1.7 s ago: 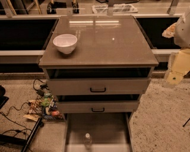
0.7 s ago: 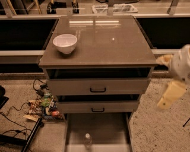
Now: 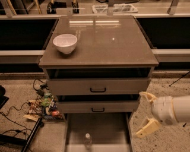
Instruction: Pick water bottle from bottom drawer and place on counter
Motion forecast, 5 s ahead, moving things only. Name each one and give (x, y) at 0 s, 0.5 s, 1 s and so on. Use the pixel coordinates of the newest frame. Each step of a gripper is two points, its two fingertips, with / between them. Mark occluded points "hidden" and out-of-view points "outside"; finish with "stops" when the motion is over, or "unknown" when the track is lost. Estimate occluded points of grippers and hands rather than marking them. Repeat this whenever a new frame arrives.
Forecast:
robot gripper: (134, 136)/(140, 93) (128, 138)/(137, 98) (126, 139)/(136, 99) (118, 145)/(128, 108) (109, 150)/(117, 116) (100, 151)/(106, 123) (94, 151)/(99, 128) (94, 151)/(99, 127) (93, 151)/(98, 123) (92, 148)/(96, 121) (88, 148)/(90, 125)

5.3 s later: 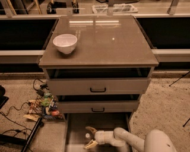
clear plastic water bottle: (88, 142) (88, 141) (88, 140) (96, 130) (103, 121) (106, 112) (110, 95) (109, 77) (107, 67) (110, 55) (114, 38)
robot gripper: (85, 148)/(86, 128) (84, 145)/(86, 131) (83, 142)/(86, 134) (90, 131)/(94, 124) (97, 121)/(103, 115) (98, 112)/(107, 105) (100, 95)/(111, 88) (99, 77)/(111, 71) (97, 68)/(109, 62) (100, 56)/(112, 51) (104, 38)/(116, 34)

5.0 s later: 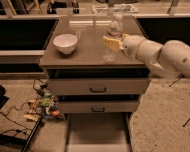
clear plastic water bottle: (114, 38) (110, 28) (106, 24) (103, 23) (101, 23) (100, 24) (98, 24) stops
robot gripper: (104, 38)/(116, 34) (100, 29)/(112, 24) (97, 25)/(108, 20) (95, 24)/(105, 20) (94, 24)/(103, 20) (93, 25)/(103, 21) (91, 25)/(101, 21) (89, 26)/(101, 21) (85, 29)/(101, 20) (87, 28)/(106, 17) (101, 20)/(118, 10)

